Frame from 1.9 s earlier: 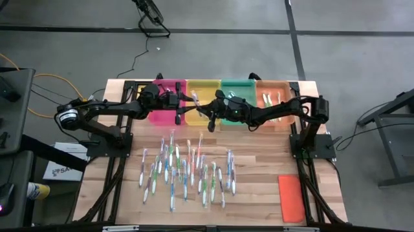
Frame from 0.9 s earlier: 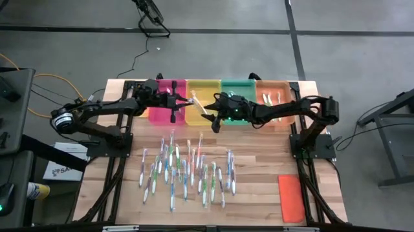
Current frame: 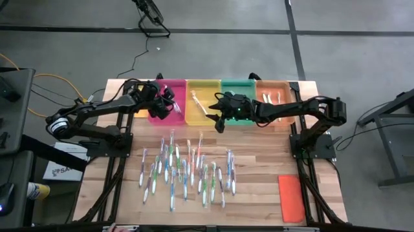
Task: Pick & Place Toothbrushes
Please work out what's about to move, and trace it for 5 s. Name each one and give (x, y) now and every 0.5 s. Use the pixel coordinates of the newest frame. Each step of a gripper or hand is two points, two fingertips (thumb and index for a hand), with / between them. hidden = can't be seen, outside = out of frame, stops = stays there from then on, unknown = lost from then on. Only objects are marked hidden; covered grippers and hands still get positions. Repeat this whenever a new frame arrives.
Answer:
purple wrapped toothbrush: (233, 175) (233, 175) (233, 175) (233, 175) (233, 175) (233, 175) (233, 175) (233, 175) (233, 170) (234, 163) (226, 144)
hand on the left: (123, 231)/(115, 224) (90, 224)/(82, 218) outside outside outside outside outside outside outside outside outside
robot's left gripper: (174, 102)/(173, 102) (172, 99)/(170, 102) (172, 96)/(167, 102) (170, 94)/(169, 99) (175, 105)/(175, 105) (176, 109)/(176, 109) (176, 109)/(176, 110) (176, 109)/(176, 110) (176, 109)/(176, 110) (176, 109)/(176, 110) (181, 113)/(181, 114)
robot's right gripper: (206, 115)/(209, 108) (206, 115)/(209, 108) (206, 116)/(209, 109) (217, 123)/(221, 118) (231, 146)/(237, 143) (231, 154)/(238, 151) (231, 157)/(238, 154) (232, 158)/(237, 156) (237, 159)/(237, 159) (234, 152)/(234, 152) (217, 128)/(217, 128)

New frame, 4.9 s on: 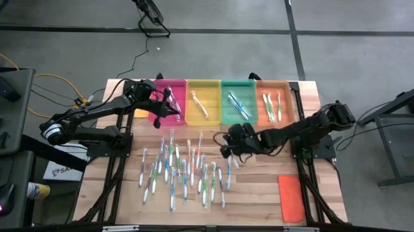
purple wrapped toothbrush: (231, 152) (212, 123) (203, 114) (200, 112) (200, 112) (200, 112) (199, 112) (187, 109) (176, 106) stops
robot's left gripper: (180, 112)/(179, 113) (193, 116)/(190, 124) (200, 108)/(198, 119) (200, 108)/(199, 119) (203, 111)/(201, 122) (204, 115)/(203, 117) (203, 116)/(203, 117) (186, 101)/(186, 102) (172, 100)/(171, 100) stops
robot's right gripper: (223, 135)/(223, 135) (208, 113)/(208, 113) (201, 108)/(201, 108) (199, 105)/(199, 105) (198, 106)/(199, 105) (198, 106)/(198, 106) (198, 110)/(199, 106) (202, 117)/(206, 107) (203, 122)/(207, 112) (204, 124)/(208, 114) (207, 128)/(212, 121)

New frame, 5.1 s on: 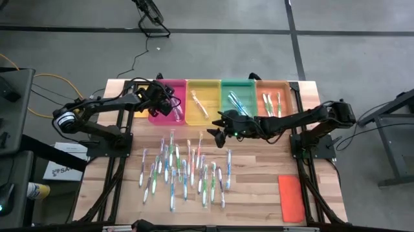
blue wrapped toothbrush: (229, 170) (229, 170) (229, 170) (229, 170) (229, 170) (229, 170) (230, 169) (231, 167) (232, 156) (237, 131) (240, 114)
robot's right gripper: (207, 130)/(212, 123) (208, 134)/(214, 129) (215, 139)/(220, 136) (224, 156)/(227, 155) (227, 159)/(231, 158) (227, 160)/(231, 159) (229, 159)/(230, 159) (229, 159)/(229, 159) (229, 146)/(229, 146) (234, 120)/(234, 120) (236, 96)/(236, 96)

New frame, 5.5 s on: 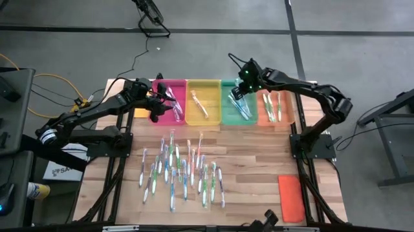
blue wrapped toothbrush: (243, 98) (242, 101) (240, 105) stops
robot's right gripper: (239, 89)/(239, 89) (239, 94)/(239, 94) (237, 96)/(240, 95) (235, 104)/(240, 102) (232, 134)/(237, 131) (226, 155)/(230, 151) (219, 177)/(224, 175) (218, 183)/(224, 181) (222, 185)/(227, 183) (219, 180)/(223, 178) (218, 180)/(224, 177)

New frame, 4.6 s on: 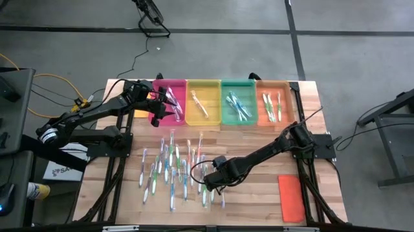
purple wrapped toothbrush: (221, 188) (221, 188) (222, 188) (229, 187) (239, 181) (245, 158) (243, 127) (230, 106) (228, 105) (227, 103) (224, 103)
robot's left gripper: (176, 106)/(175, 113) (176, 106)/(175, 113) (176, 106)/(175, 113) (176, 106)/(175, 113) (177, 105)/(175, 112) (190, 105)/(189, 112) (204, 110)/(203, 118) (216, 105)/(215, 113) (224, 101)/(223, 108) stops
robot's right gripper: (219, 179)/(223, 178) (218, 180)/(225, 177) (221, 180)/(228, 177) (223, 180)/(229, 178) (239, 172)/(239, 172) (247, 144)/(248, 143) (239, 121)/(239, 120) (228, 102)/(228, 102) (227, 97)/(228, 96) (225, 100)/(225, 99) (221, 102)/(221, 101)

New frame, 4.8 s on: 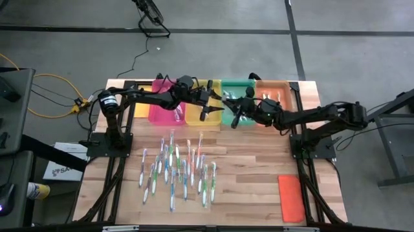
purple wrapped toothbrush: (226, 102) (222, 104) (217, 101) (196, 90) (177, 94) (173, 102) stops
robot's left gripper: (226, 102)/(225, 109) (225, 107)/(225, 108) (223, 106)/(223, 106) (199, 93)/(199, 93) (178, 95)/(177, 95) (171, 98)/(171, 99) (177, 93)/(172, 97) (176, 98)/(174, 102) (179, 111)/(179, 112) (173, 124)/(173, 124) (159, 139)/(159, 139)
robot's right gripper: (223, 101)/(223, 100) (220, 102)/(221, 101) (224, 102)/(228, 96) (235, 107)/(239, 98) (235, 109)/(239, 101) (235, 110)/(239, 101) (235, 112)/(239, 103) (234, 124)/(237, 116) (237, 123)/(241, 116) (243, 124)/(247, 116) (246, 127)/(249, 120)

